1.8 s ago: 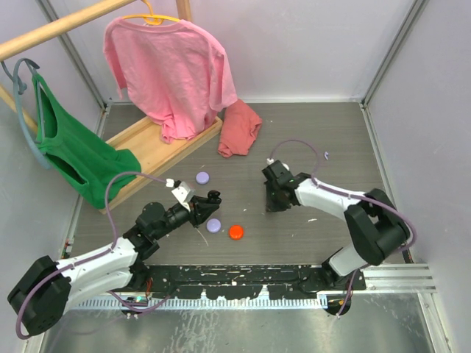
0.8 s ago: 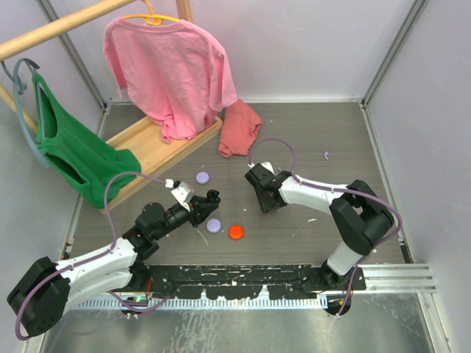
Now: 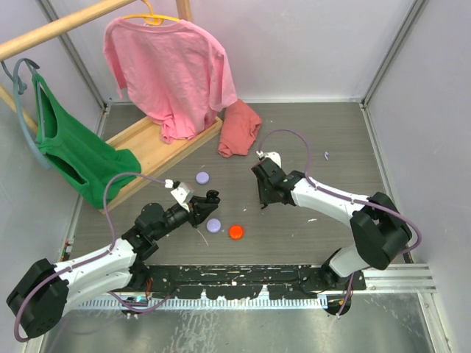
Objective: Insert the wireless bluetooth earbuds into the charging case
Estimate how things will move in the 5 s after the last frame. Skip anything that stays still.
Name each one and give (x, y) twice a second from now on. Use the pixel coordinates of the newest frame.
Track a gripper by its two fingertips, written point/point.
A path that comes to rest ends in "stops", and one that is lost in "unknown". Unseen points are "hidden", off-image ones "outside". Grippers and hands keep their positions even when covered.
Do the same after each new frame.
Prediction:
black charging case: (213, 196) (213, 196) (213, 196) (213, 196) (213, 196) (213, 196) (213, 196) (212, 196) (212, 193) (213, 188) (213, 185)
robot's left gripper: (213, 200)/(216, 204) (213, 200)/(216, 204) (213, 200)/(216, 204) (213, 201)/(216, 204) (213, 201)/(216, 204) (213, 201)/(216, 204) (213, 201)/(216, 204) (212, 201)/(215, 205) (211, 196)/(215, 200) (215, 191)/(218, 195) (216, 187)/(219, 192)
robot's right gripper: (264, 198)/(273, 197) (266, 202)/(273, 202) (259, 204)/(266, 204) (251, 202)/(258, 201) (256, 202)/(263, 201) (255, 206)/(262, 205) (256, 206)/(260, 206) (254, 202)/(258, 202) (243, 180)/(246, 179) (227, 170)/(231, 168) (215, 183)/(218, 180)

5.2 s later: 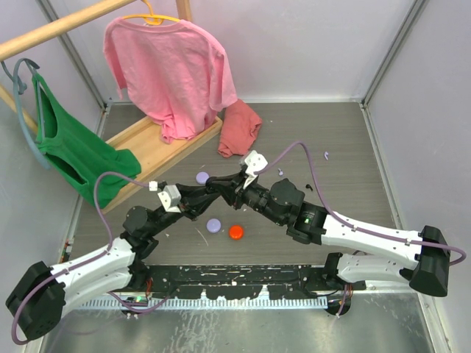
robot's right gripper: (213, 182)/(216, 179) (211, 181)/(214, 177) (210, 183)/(213, 179) (213, 184)/(216, 181) (212, 186)/(215, 183) (211, 188)/(214, 185) (209, 192)/(216, 184) (222, 187)/(234, 177) (228, 187)/(240, 178) (221, 193)/(232, 182) (216, 195)/(227, 183)

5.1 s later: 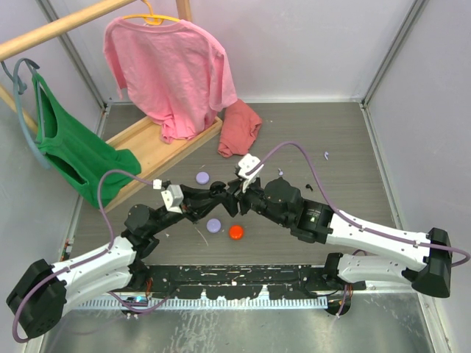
black earbud: (309, 187) (309, 187) hidden (309, 187) (309, 187) (308, 188) (308, 188) (307, 188) (304, 189) (300, 190) (297, 192)
robot's left gripper: (220, 191)/(223, 197) (216, 190)/(219, 195) (213, 194)/(216, 198) (212, 195)/(215, 200) stops
robot's right gripper: (217, 195)/(228, 183) (235, 184)/(250, 175) (273, 176)/(289, 174) (301, 179)/(315, 183) (302, 185)/(315, 189) (301, 190)/(310, 193) (305, 184)/(313, 186) (305, 185)/(311, 186) (299, 186)/(303, 187) (293, 188)/(300, 189) (294, 189)/(299, 189)

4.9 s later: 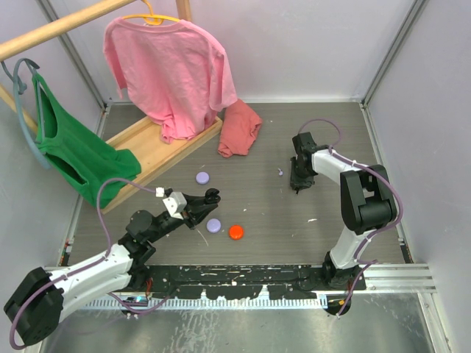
black charging case: (212, 196) (213, 195) (213, 194) (213, 191) (213, 187) stops
robot's left gripper: (213, 198)/(216, 203) (214, 198)/(217, 203) (214, 196)/(217, 201) (215, 193)/(218, 197) (216, 190)/(219, 194) stops
robot's right gripper: (294, 189)/(299, 189) (291, 191)/(295, 191) (263, 178)/(267, 177) (234, 177)/(238, 175) (219, 184)/(223, 181) (216, 183)/(220, 179) (213, 185)/(217, 182) (213, 187)/(216, 183) (211, 194)/(220, 183) (216, 186)/(235, 170) (215, 187)/(235, 172)

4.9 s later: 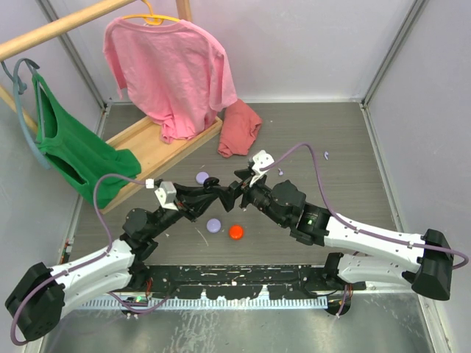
black charging case: (211, 184) (212, 185) (219, 193) (223, 196) (225, 198) (224, 202) (224, 211) (224, 216) stops
robot's left gripper: (214, 187)/(217, 192) (214, 188)/(216, 192) (221, 197)/(224, 201) (226, 198)/(228, 203) (227, 196)/(229, 200) (223, 205)/(226, 207) (224, 215)/(228, 215) (223, 221)/(229, 221) (210, 218)/(225, 219) (196, 188)/(212, 189) (195, 178)/(211, 180)
robot's right gripper: (214, 187)/(234, 172) (222, 186)/(244, 171) (219, 189)/(237, 172) (218, 197)/(227, 183) (219, 202)/(224, 187) (230, 190)/(245, 178) (247, 194)/(267, 186) (253, 193)/(273, 185) (254, 192)/(275, 183) (265, 191)/(289, 184) (268, 191)/(293, 185)

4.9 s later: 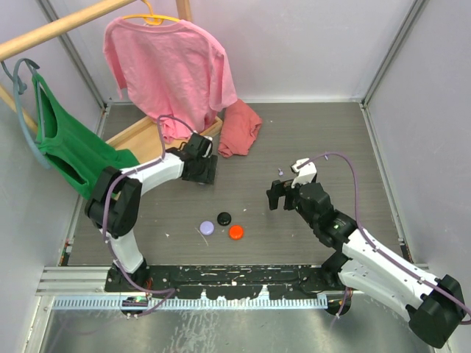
purple charging case: (202, 177) (202, 178) hidden hidden hidden hidden hidden hidden hidden (245, 183) (247, 179)
robot's left gripper: (195, 180)/(211, 182) (196, 176)/(210, 178) (206, 183)/(216, 186) (220, 186)/(226, 196) (232, 190)/(234, 204) (241, 193)/(240, 208) (242, 194)/(241, 209) (240, 188)/(240, 208) (226, 184)/(238, 204) (229, 182)/(242, 193) (239, 177)/(245, 181)
robot's right gripper: (268, 191)/(293, 185) (268, 191)/(292, 185) (267, 193)/(291, 186) (261, 194)/(284, 189) (254, 190)/(272, 186) (241, 196)/(251, 190) (239, 197)/(242, 195) (240, 194)/(242, 192) (245, 187)/(248, 185) (248, 181)/(250, 179) (250, 179)/(251, 176)

